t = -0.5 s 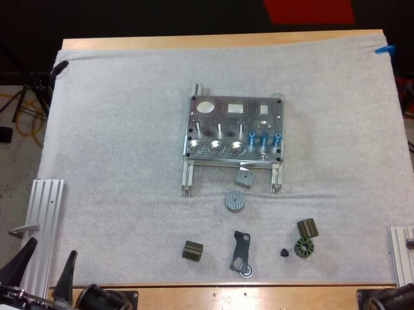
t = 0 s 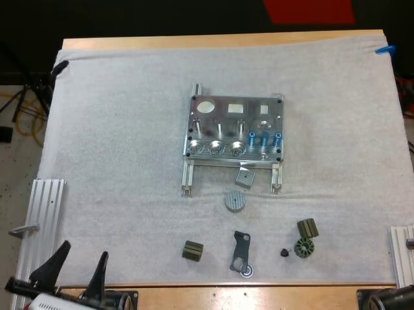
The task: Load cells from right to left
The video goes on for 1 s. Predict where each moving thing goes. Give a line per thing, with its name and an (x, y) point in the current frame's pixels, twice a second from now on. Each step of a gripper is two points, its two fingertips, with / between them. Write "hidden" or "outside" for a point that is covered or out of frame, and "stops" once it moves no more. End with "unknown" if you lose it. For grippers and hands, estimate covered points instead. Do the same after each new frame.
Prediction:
robot's left gripper: (67, 252)/(102, 261) (80, 228)/(113, 234) (95, 223)/(125, 227)
robot's right gripper: outside (395, 227)/outside (376, 217)/(400, 211)

